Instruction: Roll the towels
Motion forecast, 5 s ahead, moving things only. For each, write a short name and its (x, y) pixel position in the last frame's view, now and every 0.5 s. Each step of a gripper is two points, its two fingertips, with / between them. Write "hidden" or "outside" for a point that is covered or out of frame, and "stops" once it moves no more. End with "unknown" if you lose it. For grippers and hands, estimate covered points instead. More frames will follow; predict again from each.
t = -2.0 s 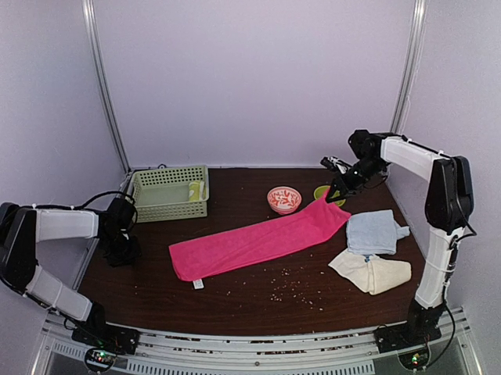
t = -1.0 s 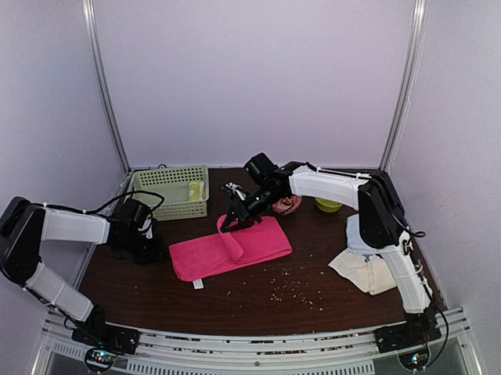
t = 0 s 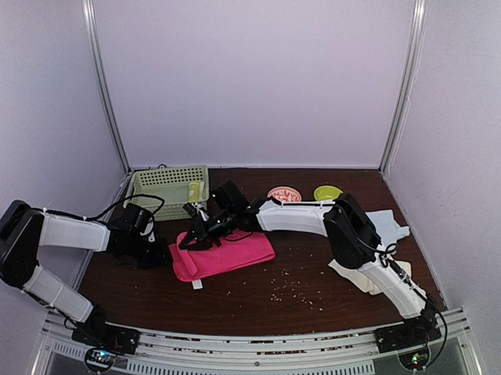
pink towel: (222, 251) (221, 252) (221, 252) (221, 252) (221, 252) (222, 252) (226, 251) (227, 251) (232, 255) (231, 264) (232, 265)
robot's left gripper: (171, 260)/(171, 260) (171, 260)/(171, 260) (158, 256)/(158, 256) (169, 236)/(169, 236) (192, 246)/(192, 246) (170, 261)/(170, 261) (176, 229)/(176, 229) (184, 240)/(184, 240) (175, 238)/(175, 238) (199, 234)/(199, 234) (216, 238)/(216, 238)
robot's right gripper: (182, 246)/(183, 246) (186, 247)/(186, 247) (175, 240)/(182, 244) (224, 197)/(241, 188) (249, 234)/(256, 229) (246, 238)/(252, 235) (253, 231)/(261, 227) (257, 227)/(265, 223) (272, 252)/(278, 247) (282, 239)/(286, 233) (311, 226)/(317, 218)

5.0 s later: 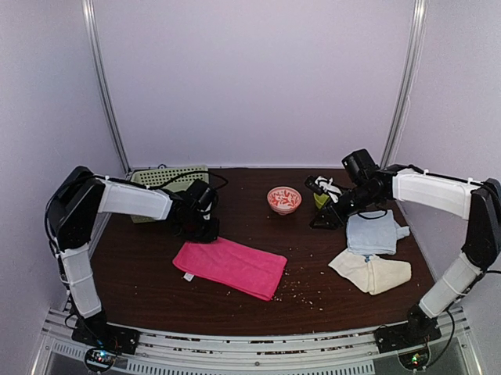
pink towel: (231, 266) (246, 257) (250, 255) (250, 255) (249, 255) (247, 255) (247, 255) (247, 255) (248, 257) stops
robot's left gripper: (214, 238)/(214, 238) (259, 222)/(260, 222) (244, 236)/(264, 254) (263, 280)/(271, 296) (249, 288)/(256, 306) (251, 278)/(256, 298) (250, 292)/(253, 307) (247, 292)/(249, 303) (250, 294)/(250, 294) (254, 298)/(254, 298) (254, 300)/(254, 300)
robot's right gripper: (311, 225)/(317, 217) (318, 235)/(323, 225) (309, 233)/(314, 222) (308, 232)/(313, 221) (308, 234)/(314, 223) (314, 214)/(327, 190) (305, 254)/(308, 229) (305, 262)/(307, 238) (302, 302)/(296, 282) (279, 312)/(273, 294) (272, 307)/(267, 288)

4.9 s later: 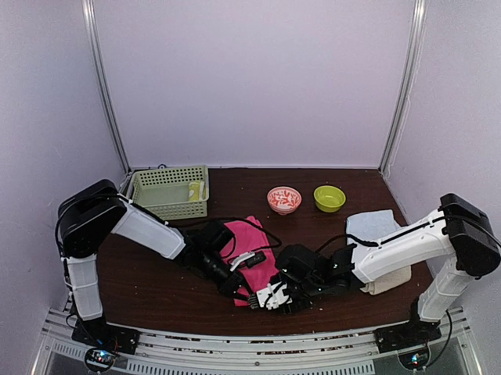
robot's left gripper: (254, 300)/(254, 300) (253, 299)/(253, 299) (227, 265)/(232, 273) (233, 254)/(241, 272) (249, 285)/(251, 299) (250, 288)/(252, 298) (251, 291)/(252, 292) (260, 299)/(260, 299) (263, 293)/(263, 293) stops
robot's right gripper: (274, 308)/(269, 288) (264, 297)/(263, 295) (263, 301)/(263, 299) (260, 293)/(260, 292) (261, 294)/(261, 293) (261, 294)/(261, 293) (261, 294)/(261, 293) (280, 246)/(281, 242) (307, 235)/(303, 221) (286, 292)/(281, 272) (277, 292)/(274, 283)

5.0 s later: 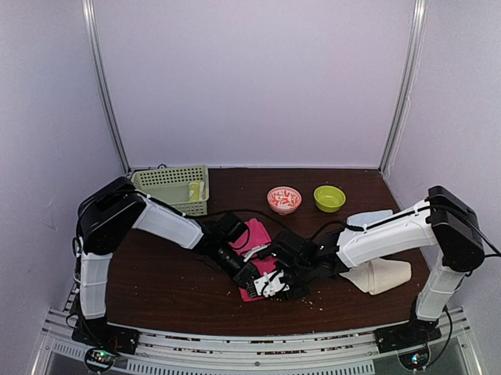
pink towel: (255, 260) (257, 267) (258, 267) (258, 266) (258, 264) (261, 268) (262, 270) (262, 270) (259, 272) (253, 280) (254, 277)
robot's left gripper: (265, 293)/(265, 293) (235, 273)/(240, 278) (242, 272)/(248, 288) (261, 289)/(262, 300) (265, 295)/(265, 298) (266, 298)/(266, 299) (266, 298)/(267, 298) (266, 299)/(266, 299) (264, 298)/(266, 299) (231, 276)/(236, 281) (221, 246)/(228, 261)
robot's right gripper: (277, 291)/(274, 284) (276, 303)/(274, 300) (274, 296)/(274, 295) (274, 297)/(275, 296) (282, 287)/(280, 272) (314, 165)/(336, 147) (289, 279)/(282, 257) (284, 306)/(277, 286) (275, 298)/(272, 288) (272, 306)/(270, 302) (268, 295)/(268, 293)

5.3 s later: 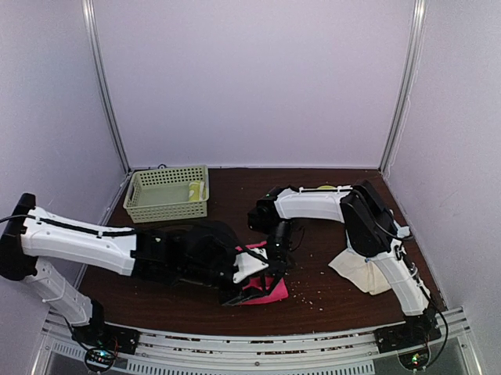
pink towel: (255, 276) (255, 276) (255, 276) (257, 274) (258, 271) (257, 271) (256, 272) (256, 275) (259, 280) stops
robot's left gripper: (260, 275)/(264, 293) (259, 290)/(260, 300) (257, 288)/(258, 302) (258, 292)/(258, 297) (259, 281)/(260, 283) (261, 283)/(261, 284) (260, 284)/(261, 284) (229, 245)/(237, 252) (254, 244)/(261, 261) (256, 276)/(259, 292) (262, 284)/(264, 300)
robot's right gripper: (268, 293)/(268, 292) (268, 294)/(269, 293) (268, 294)/(268, 293) (270, 260)/(269, 253) (303, 229)/(299, 214) (281, 288)/(277, 268) (270, 284)/(268, 276) (278, 297)/(276, 292) (272, 292)/(272, 290) stops

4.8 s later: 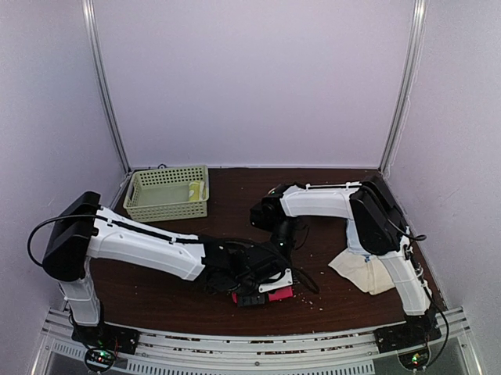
pink towel: (261, 283) (261, 283) (262, 280) (265, 272) (265, 270) (265, 271) (262, 274) (262, 278) (262, 277) stops
robot's left gripper: (261, 280)/(263, 296) (261, 287)/(263, 301) (263, 288)/(264, 292) (269, 280)/(270, 282) (269, 280)/(270, 281) (269, 280)/(270, 281) (258, 277)/(262, 281) (239, 235)/(247, 250) (261, 271)/(264, 290) (259, 274)/(261, 288) (265, 278)/(266, 284)
robot's right gripper: (272, 292)/(272, 290) (272, 292)/(272, 290) (273, 263)/(272, 253) (313, 197)/(313, 181) (301, 289)/(295, 267) (283, 285)/(277, 265) (276, 284)/(274, 277) (276, 282)/(275, 278) (275, 283)/(275, 280) (276, 284)/(276, 281) (283, 244)/(284, 232)

